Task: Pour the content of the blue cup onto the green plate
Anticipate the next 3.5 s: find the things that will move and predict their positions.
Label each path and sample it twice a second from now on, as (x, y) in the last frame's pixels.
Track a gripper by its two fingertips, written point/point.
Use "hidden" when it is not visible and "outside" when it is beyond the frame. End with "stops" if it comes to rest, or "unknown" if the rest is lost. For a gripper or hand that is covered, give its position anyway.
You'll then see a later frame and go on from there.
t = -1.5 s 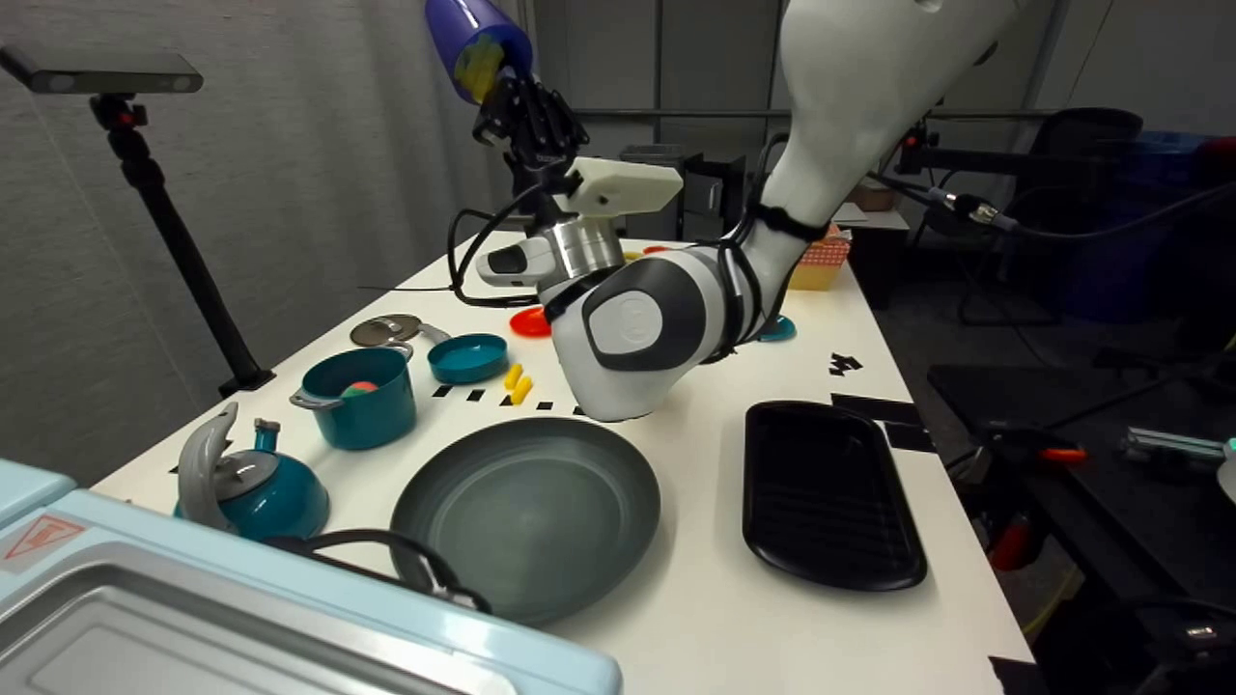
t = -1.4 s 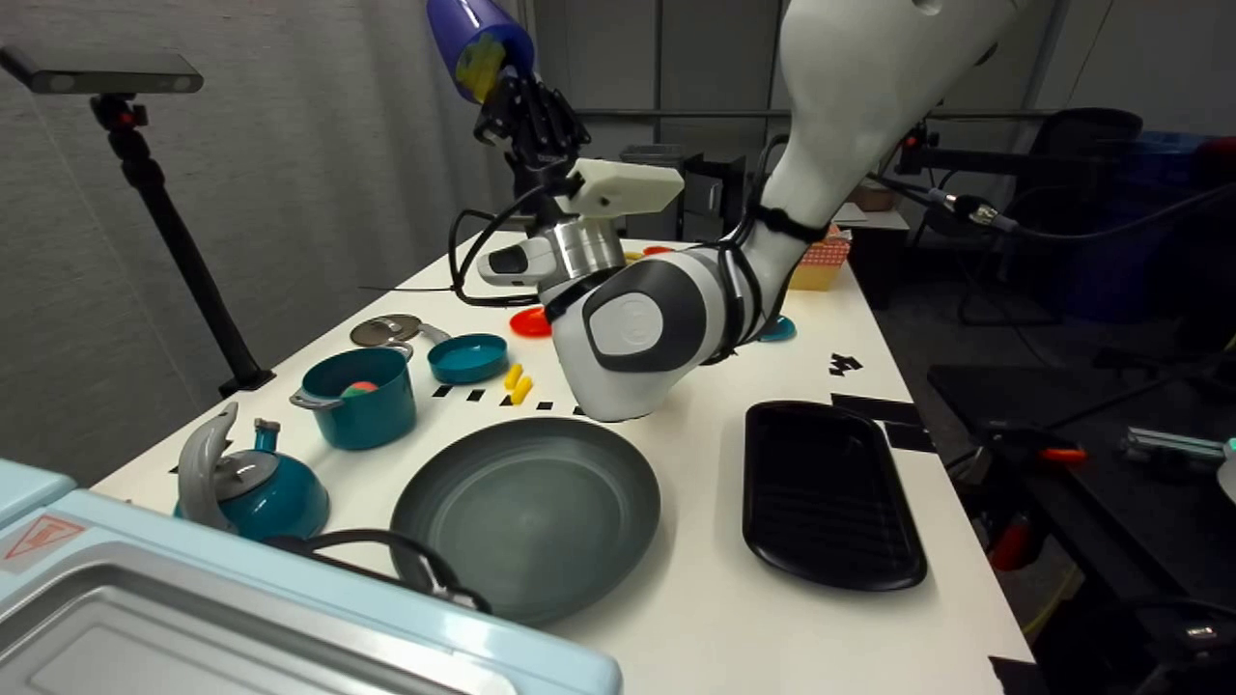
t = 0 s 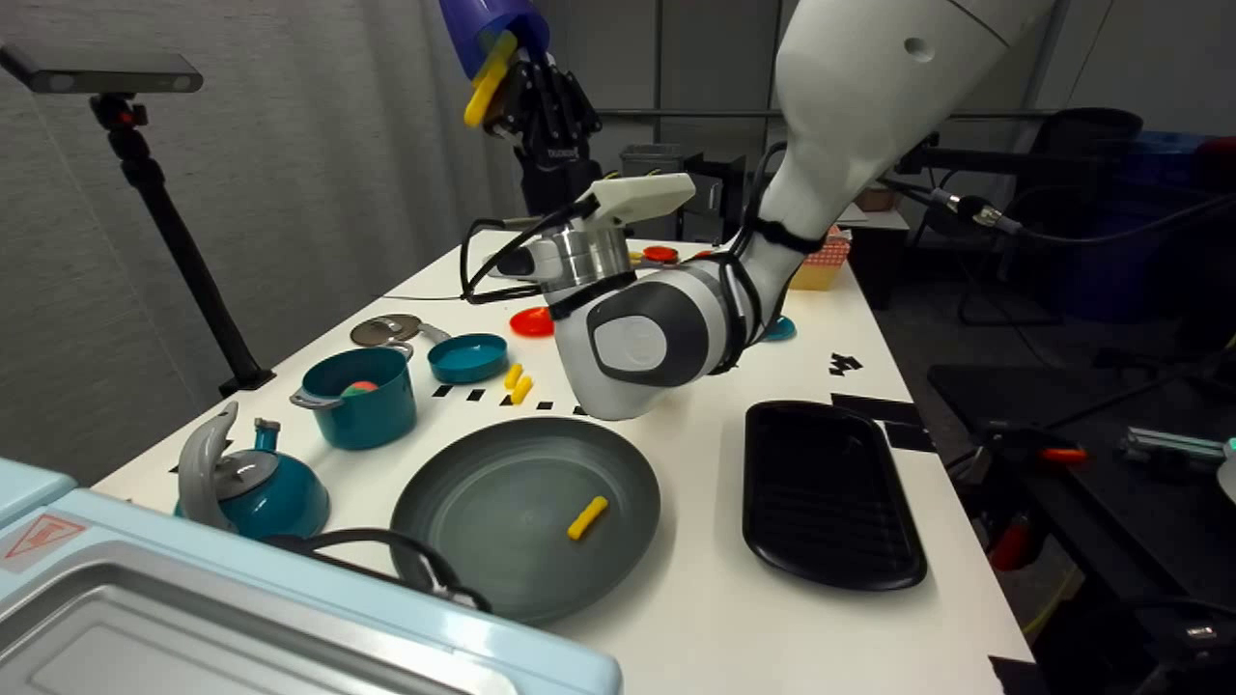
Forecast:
blue cup: (492, 25) (495, 27) (533, 70) (565, 161) (557, 152) hidden (531, 145) (520, 222)
yellow toy fry: (494, 64) (558, 469) (601, 494) stops
yellow toy fry: (485, 93) (282, 508) hidden hidden hidden hidden hidden hidden
gripper: (517, 24)/(522, 25) (518, 24)/(524, 26) (560, 80)/(566, 82) (587, 165)/(592, 167) (594, 178)/(599, 182) (576, 63)/(579, 68) (560, 138)/(563, 143) (527, 241)/(530, 246)

